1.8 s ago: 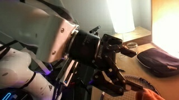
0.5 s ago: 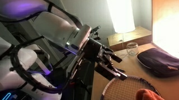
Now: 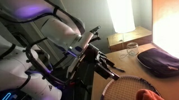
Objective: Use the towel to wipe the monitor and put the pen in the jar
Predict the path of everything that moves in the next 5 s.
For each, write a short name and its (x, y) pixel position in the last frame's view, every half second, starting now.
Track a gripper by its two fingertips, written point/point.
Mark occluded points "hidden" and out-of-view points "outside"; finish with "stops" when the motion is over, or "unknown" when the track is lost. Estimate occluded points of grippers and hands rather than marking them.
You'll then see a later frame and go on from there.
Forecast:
black two-finger gripper: (118, 78)/(114, 65) (113, 80)/(108, 68) (111, 81)/(106, 69) (110, 81)/(106, 70) (103, 77)/(101, 71) (101, 71)/(102, 69) (104, 67)/(107, 64) (106, 62)/(111, 60) (108, 59)/(111, 57) (110, 55)/(111, 54) (111, 53)/(112, 52)

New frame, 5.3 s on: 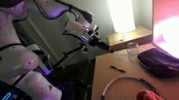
black two-finger gripper: (112, 52)/(113, 51) (115, 53)/(115, 52) (115, 53)/(116, 52) (114, 59)/(115, 57) (114, 65)/(114, 62) (115, 68)/(114, 62) (116, 71)/(115, 62) (115, 76)/(115, 65) stops

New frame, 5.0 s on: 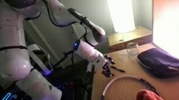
black pen: (117, 69) (117, 69) (117, 69) (117, 69) (117, 69) (117, 69) (117, 69) (117, 69) (118, 69) (119, 68) (120, 66)
black two-finger gripper: (114, 76)/(115, 64) (113, 74)/(114, 62) (112, 72)/(114, 60) (111, 70)/(115, 59) (111, 74)/(116, 64) (113, 72)/(117, 63) (114, 71)/(118, 62) (115, 70)/(120, 62) (117, 70)/(120, 63) (118, 69)/(120, 65) (119, 66)/(120, 65)

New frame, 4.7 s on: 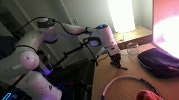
black pen: (120, 67) (120, 65) (118, 58) (116, 54) (116, 52) (117, 53) (118, 52) (121, 46) (124, 41) (126, 37) (128, 33)
black two-finger gripper: (119, 68)/(120, 66) (119, 65)/(120, 64) (117, 59)/(118, 57) (116, 54)/(116, 53) (116, 53)/(117, 52) (116, 54)/(117, 52) (117, 52)/(118, 51) (120, 47)/(120, 45) (123, 42)/(124, 40) (126, 38)/(126, 36) (127, 34)/(128, 32)

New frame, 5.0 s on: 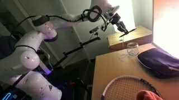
black pen: (128, 33) (130, 33) (130, 33) (131, 34) (135, 33) (139, 32) (140, 36) (143, 51) (140, 52) stops
black two-finger gripper: (127, 34)/(128, 32) (129, 34)/(130, 32) (129, 34)/(130, 33) (130, 35)/(131, 34) (134, 34)/(135, 33) (138, 33)/(139, 32) (138, 34)/(138, 33) (136, 36)/(137, 34) (136, 35)/(137, 33) (135, 33)/(140, 32) (135, 31)/(142, 30)

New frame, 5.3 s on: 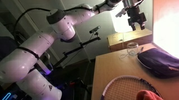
black pen: (140, 52) (140, 52) (140, 52) (140, 52) (140, 52) (140, 52) (140, 52) (140, 52) (141, 53) (142, 54) (144, 55)
clear glass jar: (133, 49) (133, 49) (133, 49) (133, 49) (133, 49) (133, 49) (132, 49) (132, 49) (134, 49) (136, 50) (138, 52)
black zippered pouch: (159, 63) (159, 63) (159, 63) (159, 63) (159, 63) (159, 63) (159, 63) (159, 63) (160, 63) (160, 65) (161, 66)
black two-finger gripper: (134, 30)/(143, 29) (133, 33)/(143, 32) (131, 38)/(141, 37) (130, 42)/(140, 42) (129, 43)/(139, 44) (130, 45)/(138, 46) (132, 46)/(135, 47) (133, 47)/(135, 47) (136, 48)/(137, 48) (138, 50)/(139, 50) (139, 51)/(141, 52)

